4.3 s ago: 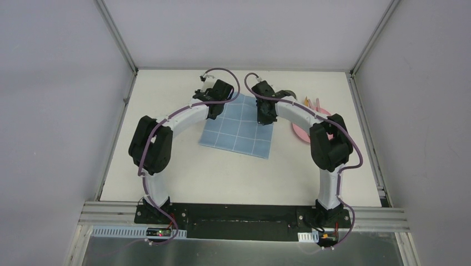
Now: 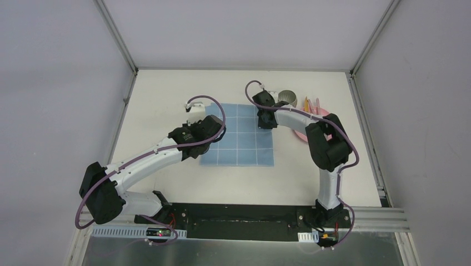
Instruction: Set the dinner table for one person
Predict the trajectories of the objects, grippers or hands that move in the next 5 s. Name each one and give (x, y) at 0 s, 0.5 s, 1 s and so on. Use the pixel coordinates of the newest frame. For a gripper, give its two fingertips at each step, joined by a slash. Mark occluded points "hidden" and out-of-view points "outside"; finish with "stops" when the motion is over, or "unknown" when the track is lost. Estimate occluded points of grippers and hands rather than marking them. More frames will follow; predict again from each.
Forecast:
pink-handled fork: (319, 119) (319, 119) (319, 119) (319, 119) (319, 119) (319, 119) (319, 119) (318, 120) (314, 120) (308, 118) (310, 120)
robot's left gripper: (199, 137)/(200, 137) (199, 138)/(200, 138) (197, 120)/(205, 120) (212, 114)/(221, 114) (234, 122)/(242, 123) (235, 123)/(243, 124) (233, 124)/(240, 125) stops
robot's right gripper: (266, 127)/(266, 127) (266, 127)/(266, 127) (269, 116)/(275, 116) (304, 111)/(313, 113) (324, 124)/(332, 127) (305, 116)/(318, 121) (310, 110)/(327, 117) (304, 116)/(321, 124) (302, 117)/(314, 124) (305, 119)/(306, 120) (307, 122)/(308, 123)

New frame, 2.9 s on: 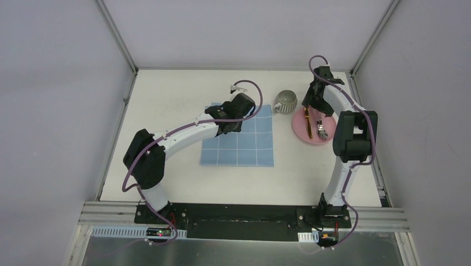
pink-handled spoon: (316, 119) (317, 120) (314, 120) (308, 118) (309, 119) (307, 120) (298, 151) (291, 167) (288, 168) stops
pink-handled fork: (319, 119) (319, 119) (316, 120) (309, 118) (309, 119) (308, 120) (299, 151) (292, 167) stops
robot's left gripper: (233, 124)/(240, 125) (232, 123)/(238, 125) (232, 123)/(238, 125) (232, 123)/(238, 125) (232, 124)/(238, 125) (232, 122)/(236, 123) (229, 121)/(232, 121) (228, 124)/(231, 124) stops
robot's right gripper: (309, 109)/(326, 115) (306, 117)/(322, 124) (301, 116)/(316, 124) (305, 119)/(306, 120) (307, 122)/(308, 123) (304, 118)/(305, 119) (291, 157)/(292, 158) (291, 168)/(292, 168) (287, 168)/(288, 169) (284, 165)/(292, 169) (288, 133)/(300, 137)

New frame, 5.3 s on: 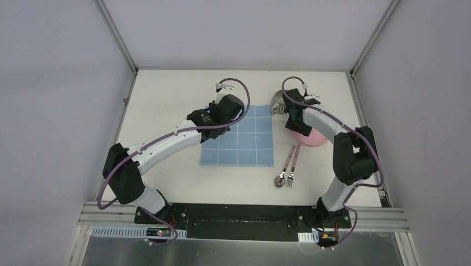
gold knife: hidden (306, 113) (305, 113) (304, 118) (297, 141) (290, 160) stops
robot's right gripper: (294, 130)/(305, 134) (299, 118)/(309, 122) (302, 117)/(302, 117) (303, 126)/(305, 127) (297, 137)/(298, 138) (287, 164)/(288, 165) (286, 167)/(288, 168) (284, 168)/(290, 170) (283, 135)/(297, 142) (309, 127)/(322, 134) (316, 133)/(327, 140)

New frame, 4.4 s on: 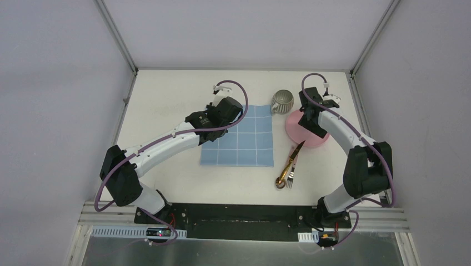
pink plate: (308, 128) (309, 129) (311, 130) (312, 131) (311, 130) (309, 127) (303, 121) (298, 114) (280, 115) (250, 124) (240, 129)
robot's right gripper: (308, 127)/(321, 135) (315, 133)/(326, 140) (319, 133)/(330, 141) (325, 128)/(337, 137) (323, 141)/(334, 149) (327, 139)/(329, 140) (325, 131)/(326, 131) (326, 124)/(326, 124) (297, 120)/(297, 121) (272, 127)/(272, 127) (256, 133)/(256, 133)

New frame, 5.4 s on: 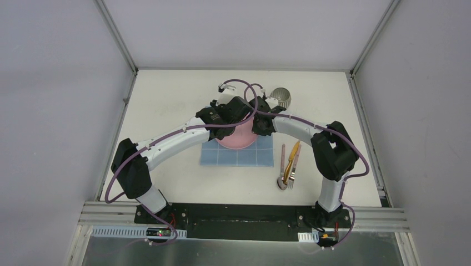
pink-handled spoon: (283, 168) (283, 168) (283, 168) (283, 168) (283, 168) (281, 168) (280, 167) (280, 162) (283, 150) (289, 141) (295, 132)
robot's right gripper: (259, 132)/(259, 133) (259, 134)/(261, 135) (258, 132)/(265, 133) (279, 121)/(288, 123) (287, 159)/(295, 160) (282, 159)/(290, 160) (282, 157)/(282, 157) (283, 153)/(283, 153) (288, 138)/(288, 138) (299, 130)/(299, 130) (303, 125)/(303, 125)

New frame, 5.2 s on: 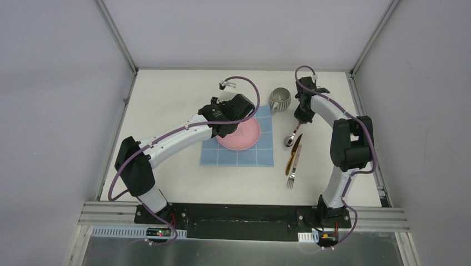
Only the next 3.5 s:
pink-handled spoon: (297, 129) (290, 125) (285, 123) stops
robot's left gripper: (214, 116)/(220, 117) (214, 116)/(220, 117) (214, 116)/(220, 117) (214, 116)/(221, 117) (214, 117)/(221, 119) (217, 118)/(223, 120) (195, 106)/(202, 107) (192, 109)/(199, 110)
robot's right gripper: (302, 122)/(303, 122) (297, 121)/(297, 121) (288, 116)/(290, 118) (290, 108)/(296, 112) (303, 138)/(311, 138) (297, 163)/(305, 164) (288, 173)/(295, 175) (286, 173)/(293, 174)

